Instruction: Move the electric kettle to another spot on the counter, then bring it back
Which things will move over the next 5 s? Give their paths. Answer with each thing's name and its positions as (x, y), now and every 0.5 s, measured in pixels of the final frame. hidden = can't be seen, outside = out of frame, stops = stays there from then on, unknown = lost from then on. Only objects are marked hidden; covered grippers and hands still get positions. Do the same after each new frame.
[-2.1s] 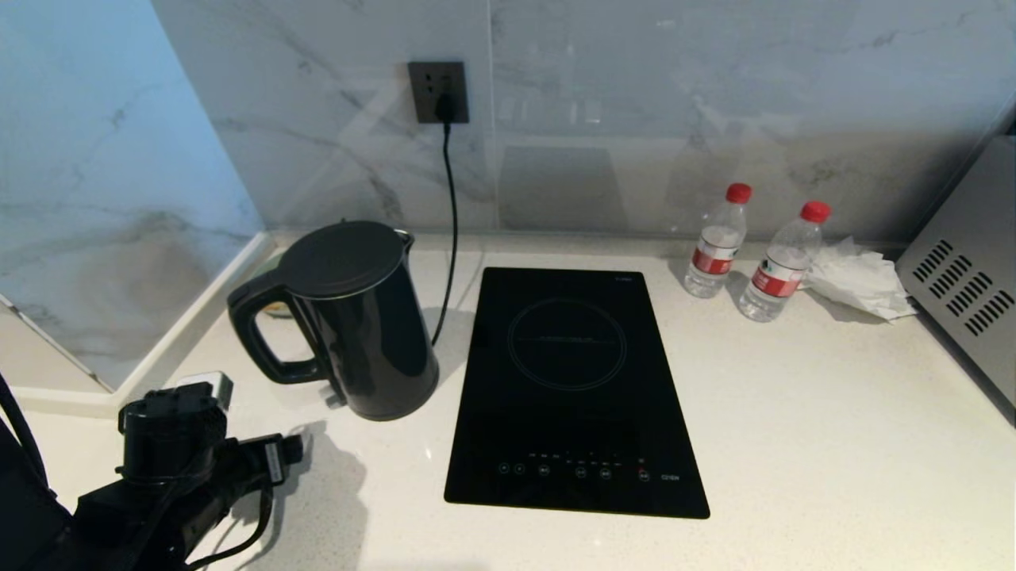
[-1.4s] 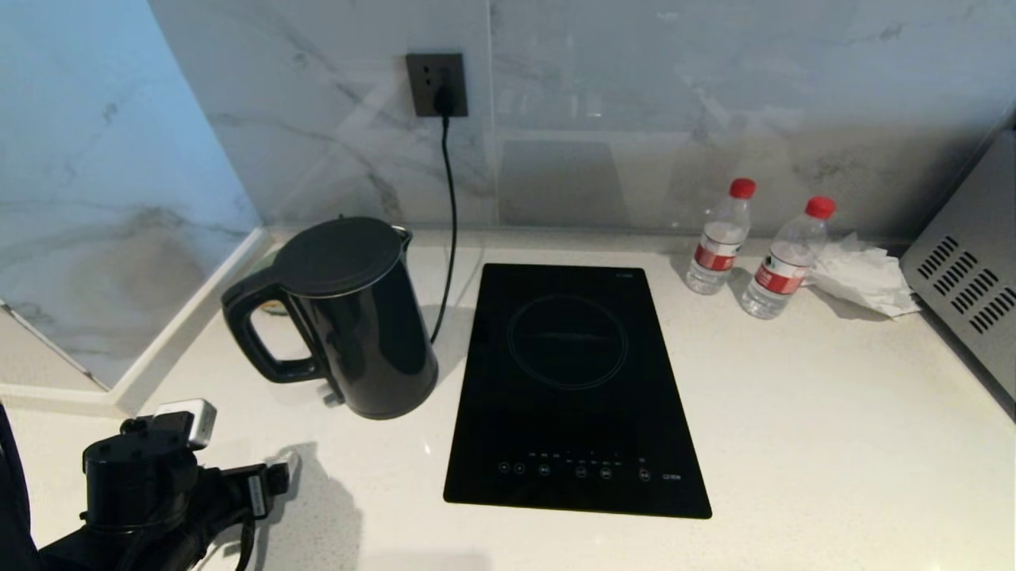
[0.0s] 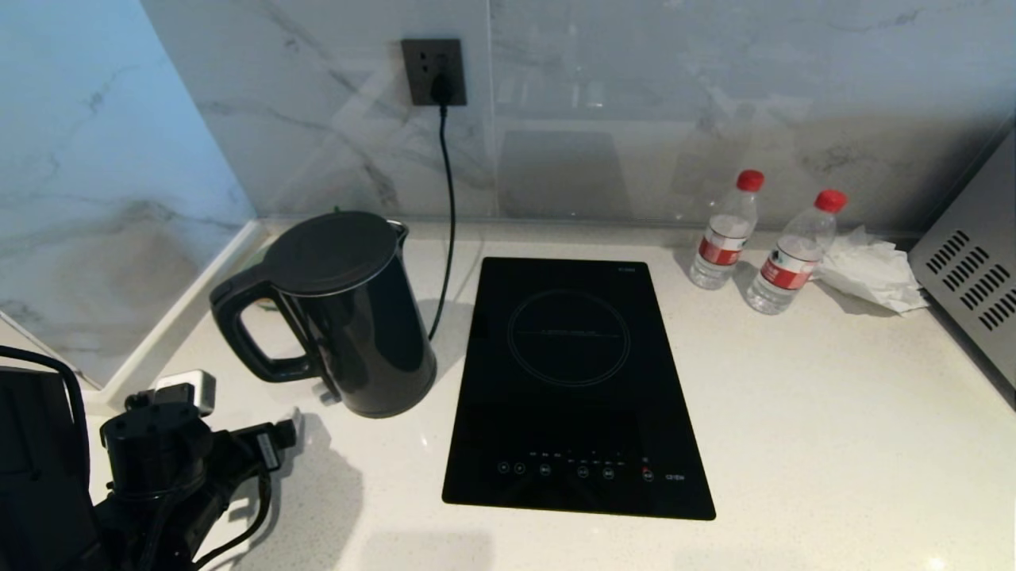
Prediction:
robot's left gripper: (240, 436) (241, 429) (248, 422) (253, 418) (254, 415) (264, 416) (263, 416) (266, 415) (246, 413) (246, 423) (266, 427)

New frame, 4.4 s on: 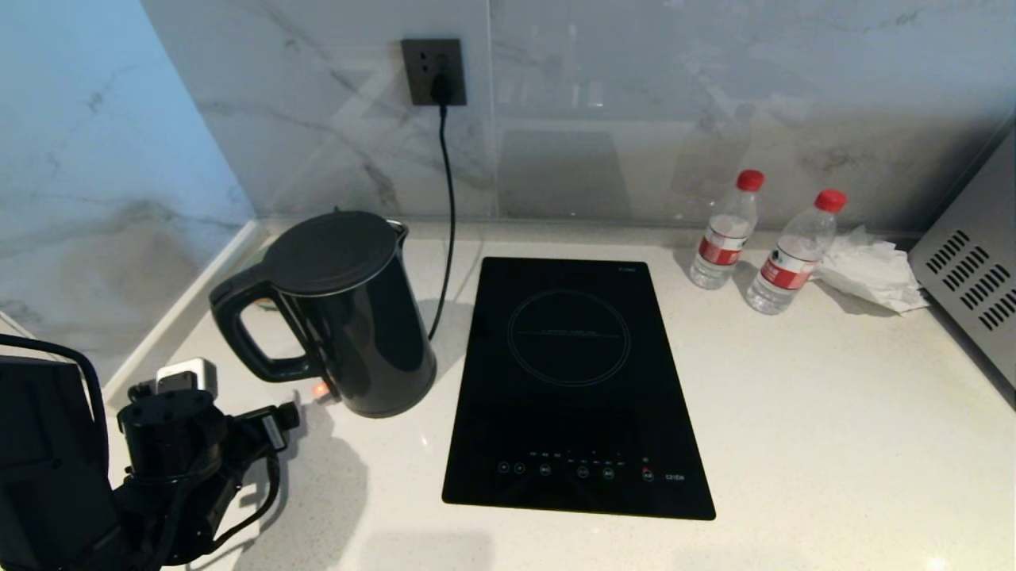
robot's left gripper: (242, 421) (262, 427) (271, 425) (264, 419) (249, 443) (217, 444) (207, 435) (207, 394) (193, 362) (200, 354) (211, 352)

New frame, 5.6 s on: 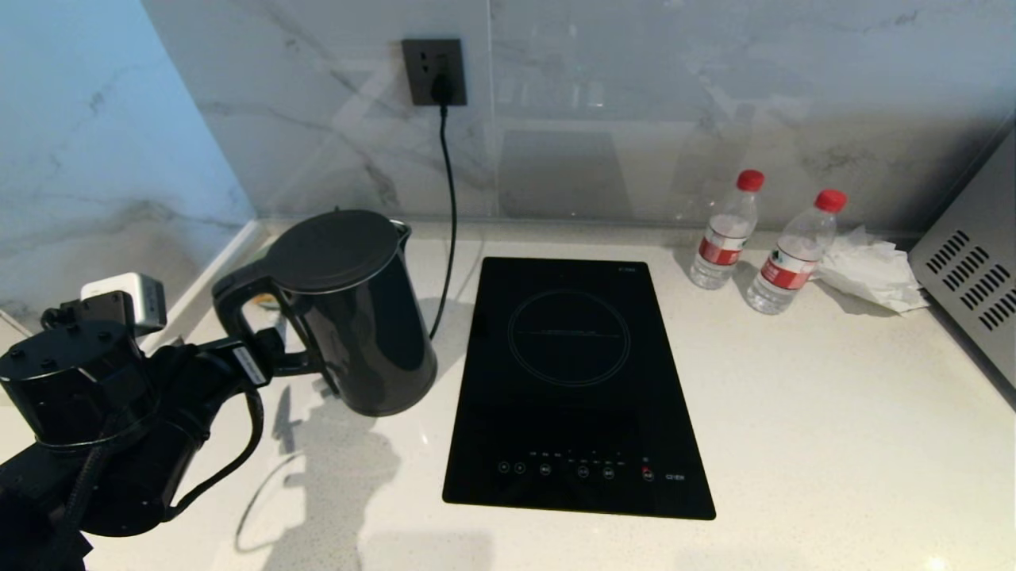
robot's left gripper: (219, 344) (202, 346) (194, 337) (199, 331) (201, 329) (203, 330) (216, 329) (212, 332) (217, 336) (228, 325) (229, 312)

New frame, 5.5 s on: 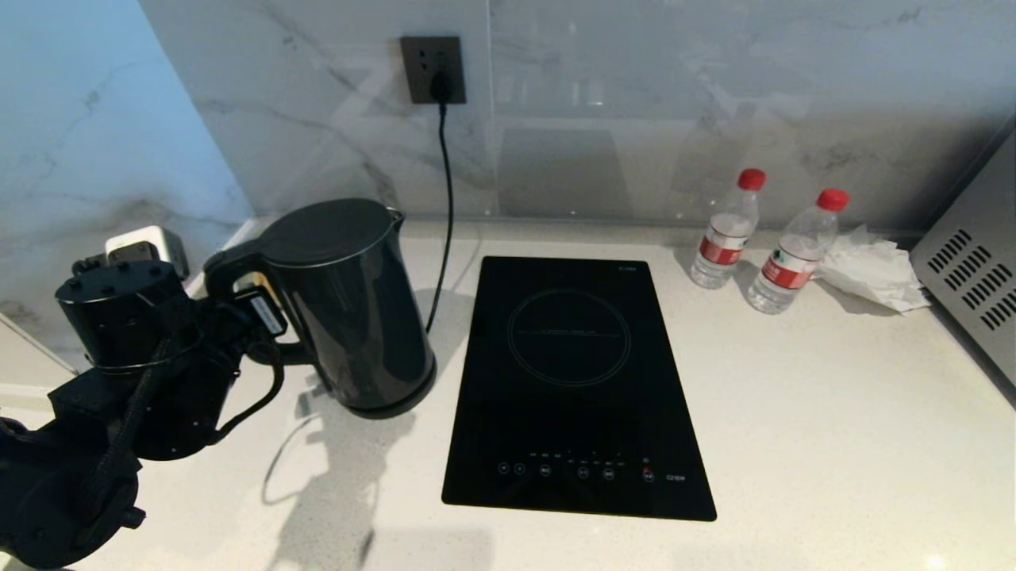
black electric kettle: (330, 305) (328, 306) (315, 300) (309, 293) (294, 288) (261, 287) (236, 293) (217, 300) (204, 302) (195, 303) (191, 304)
robot's left gripper: (226, 301) (221, 294) (204, 287) (192, 277) (177, 273) (139, 275) (108, 276) (84, 295) (76, 304) (55, 303) (44, 302)

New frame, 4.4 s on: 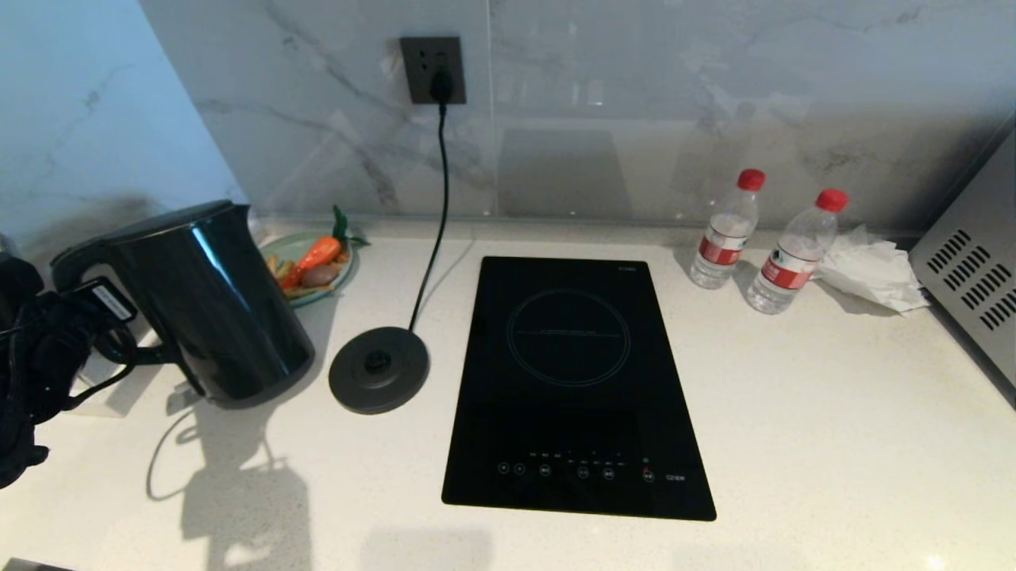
robot's left gripper: (60, 303) (44, 302) (77, 334) (81, 344) (81, 342) (80, 350) (57, 377) (38, 386) (30, 382) (22, 316) outside

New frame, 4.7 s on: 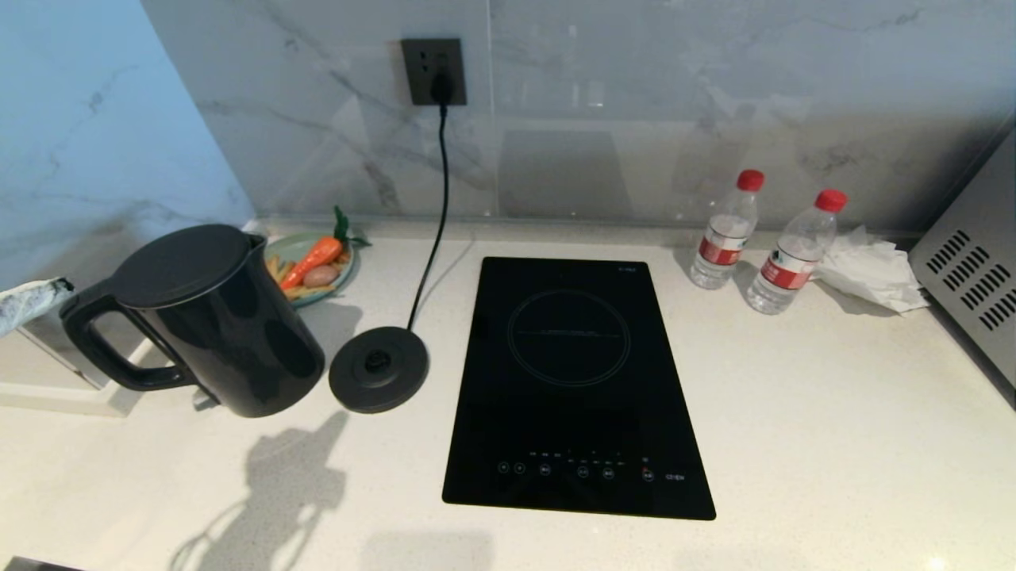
black electric kettle: (203, 320) (203, 320) (205, 320) (205, 320) (205, 320) (213, 324) (235, 335) (263, 351) (282, 367) stops
robot's left gripper: (8, 303) outside outside stops

